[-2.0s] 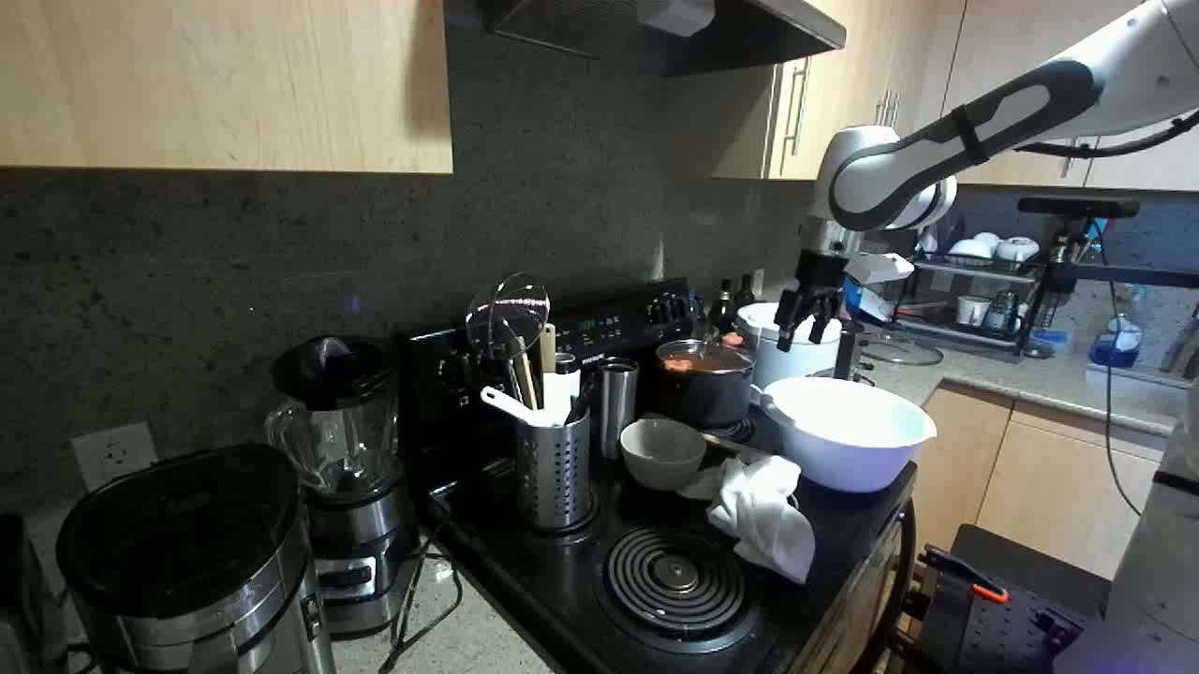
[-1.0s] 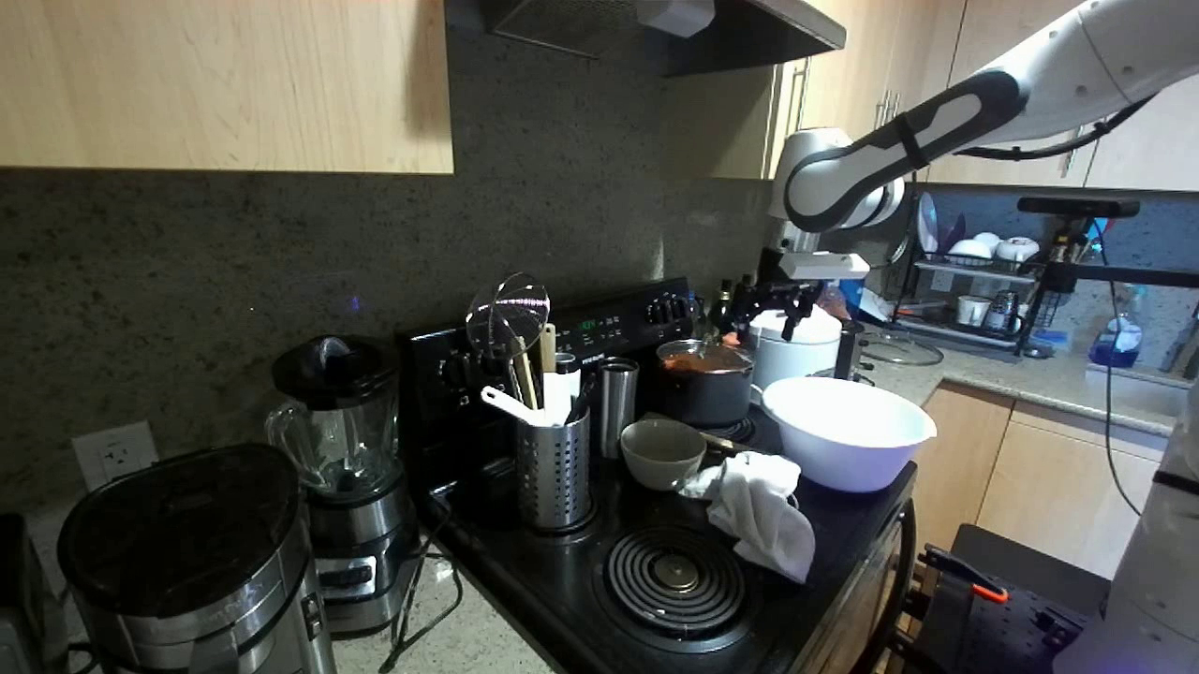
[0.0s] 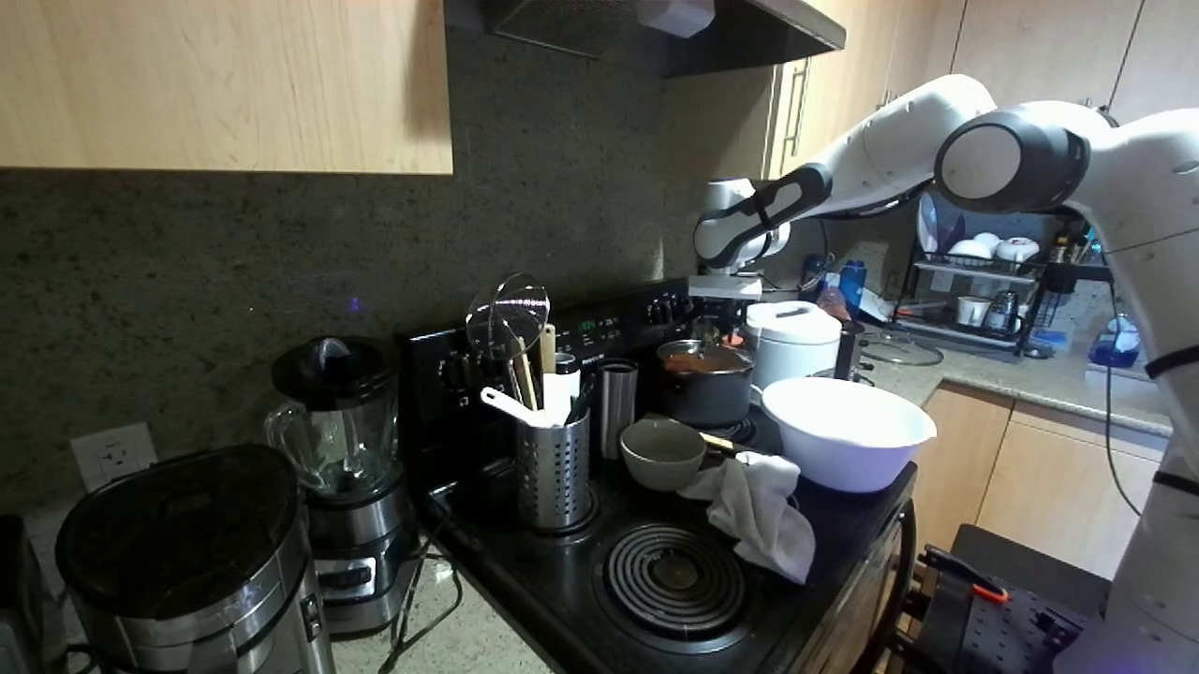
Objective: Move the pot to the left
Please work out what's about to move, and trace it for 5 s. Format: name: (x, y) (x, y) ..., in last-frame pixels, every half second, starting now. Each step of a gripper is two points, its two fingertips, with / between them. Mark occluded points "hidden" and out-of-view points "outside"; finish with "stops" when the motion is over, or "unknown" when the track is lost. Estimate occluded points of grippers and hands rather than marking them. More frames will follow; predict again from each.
dark pot with glass lid: (702, 382) (702, 382) (702, 382) (702, 382) (702, 382) (704, 378) (707, 376) (712, 376) (720, 387) (724, 396) (723, 403)
gripper: (729, 339)/(690, 337) (731, 342)/(700, 339) (716, 347)/(707, 346) (714, 347)/(708, 346) (708, 346)/(702, 345) (704, 338)/(698, 337) (712, 336)/(706, 334) (720, 330)/(714, 329) (730, 334)/(722, 334) stops

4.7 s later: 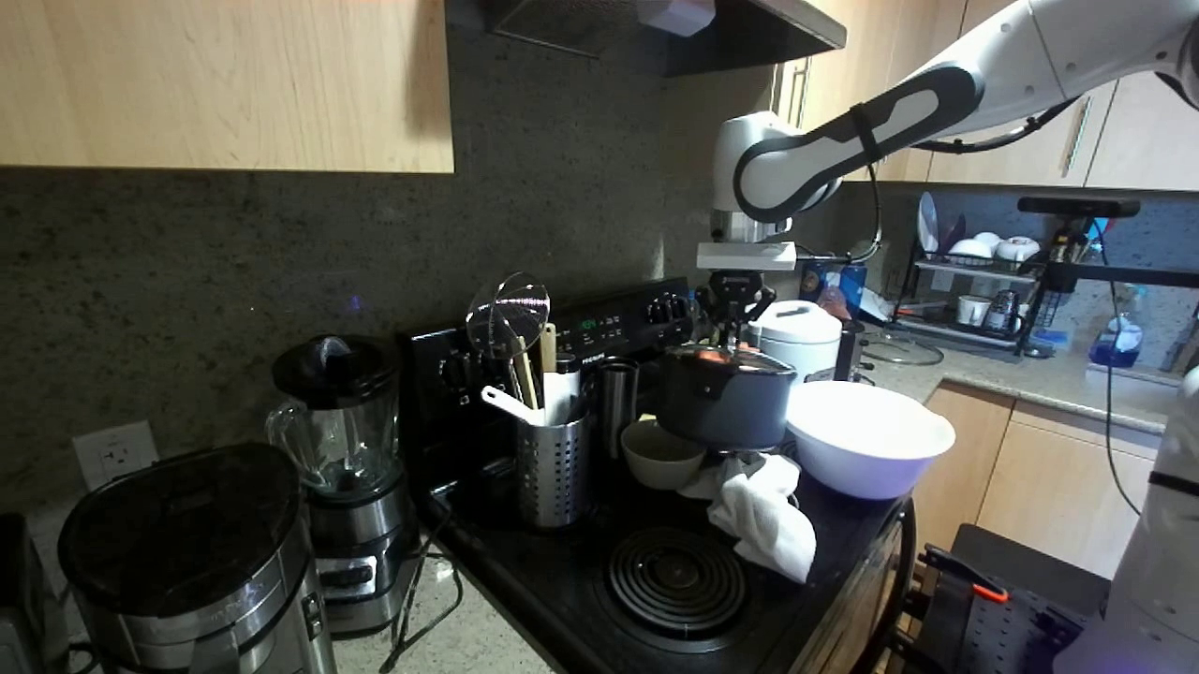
dark pot with glass lid: (725, 397) (722, 409) (717, 434) (713, 461) (708, 487) (694, 513) (679, 530) (673, 520) stops
gripper: (735, 341)/(727, 341) (731, 349)/(722, 348) (730, 361)/(721, 362) (727, 385)/(718, 386) (719, 408)/(710, 409) (706, 430)/(697, 431) (691, 449)/(682, 450) (681, 442)/(672, 442) (689, 450)/(680, 451) (697, 439)/(661, 444) (701, 420)/(644, 421)

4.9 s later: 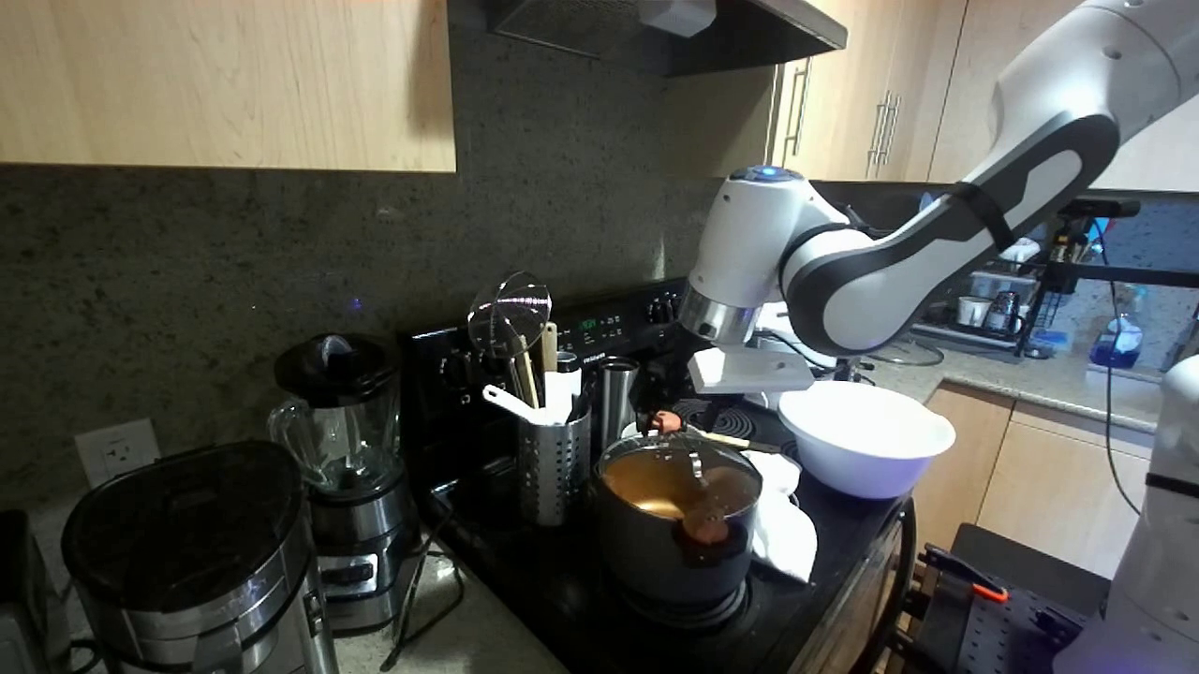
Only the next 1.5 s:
gripper: (702, 428)/(646, 431) (707, 384)/(651, 382) (734, 349)/(680, 348) (750, 343)/(695, 342)

